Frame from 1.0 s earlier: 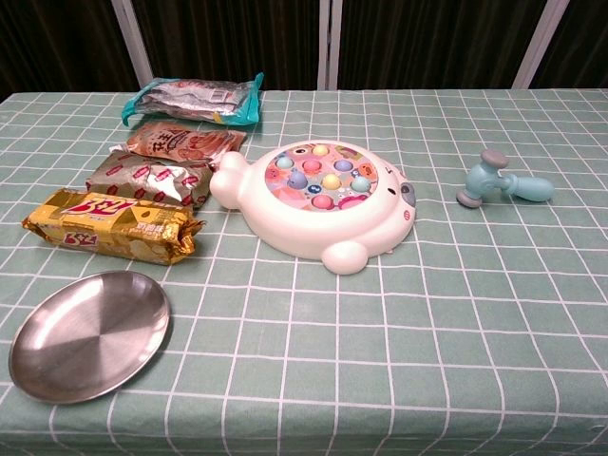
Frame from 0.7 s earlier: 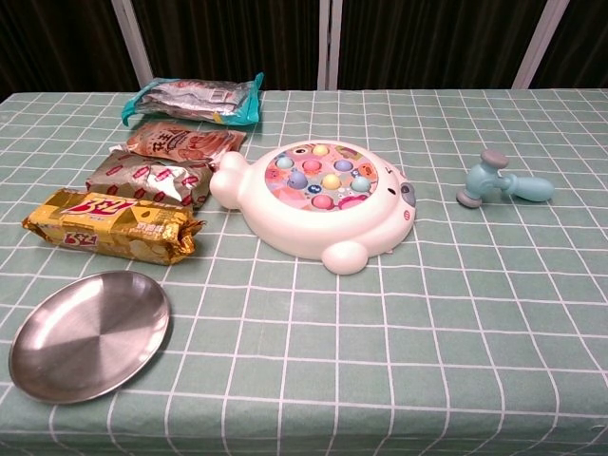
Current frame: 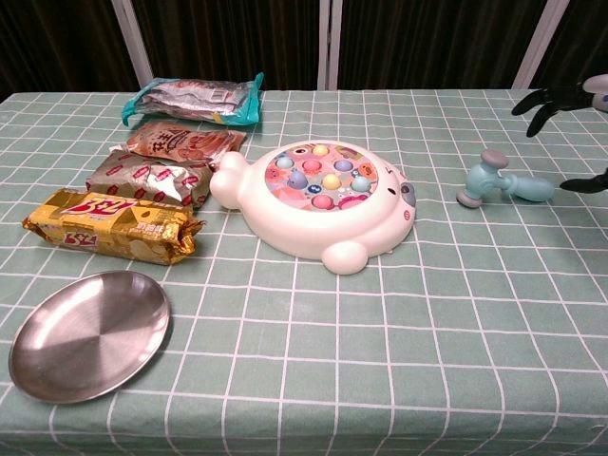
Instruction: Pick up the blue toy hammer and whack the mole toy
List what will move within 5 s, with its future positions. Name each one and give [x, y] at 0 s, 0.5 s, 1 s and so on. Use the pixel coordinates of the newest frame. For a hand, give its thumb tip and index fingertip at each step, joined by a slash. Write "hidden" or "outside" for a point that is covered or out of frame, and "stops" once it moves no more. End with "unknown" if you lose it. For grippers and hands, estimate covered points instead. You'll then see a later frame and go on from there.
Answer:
blue toy hammer: [502, 182] [502, 182] [502, 182] [502, 182] [502, 182] [502, 181] [499, 167] [480, 129] [405, 130] [392, 124] [369, 151]
five-fingered robot hand: [561, 185]/[513, 113] [513, 188]/[490, 160] [505, 195]/[487, 162] [501, 192]/[485, 161] [499, 191]/[485, 162] [498, 189]/[487, 162] [495, 175]/[484, 147] [475, 139]/[459, 107] [400, 139]/[375, 106] [385, 134]/[362, 100] [362, 158]/[337, 128]

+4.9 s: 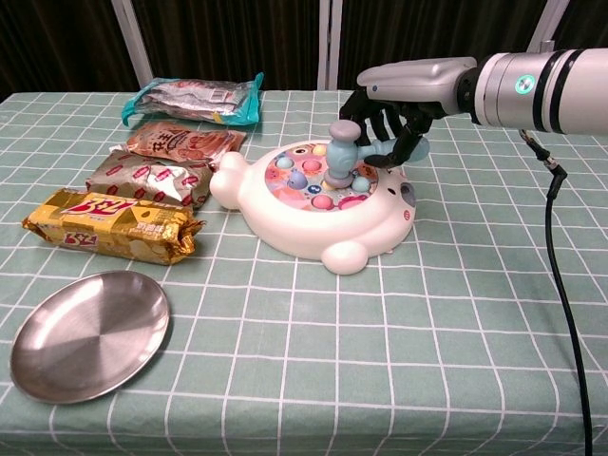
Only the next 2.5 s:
blue toy hammer: [372, 153] [356, 142] [334, 149] [437, 128] [473, 162] [476, 180]
five-fingered robot hand: [365, 161]/[341, 130] [349, 149]/[322, 119] [328, 157]/[299, 128] [429, 138]/[408, 107] [466, 170]/[451, 141] [471, 189]/[451, 162]

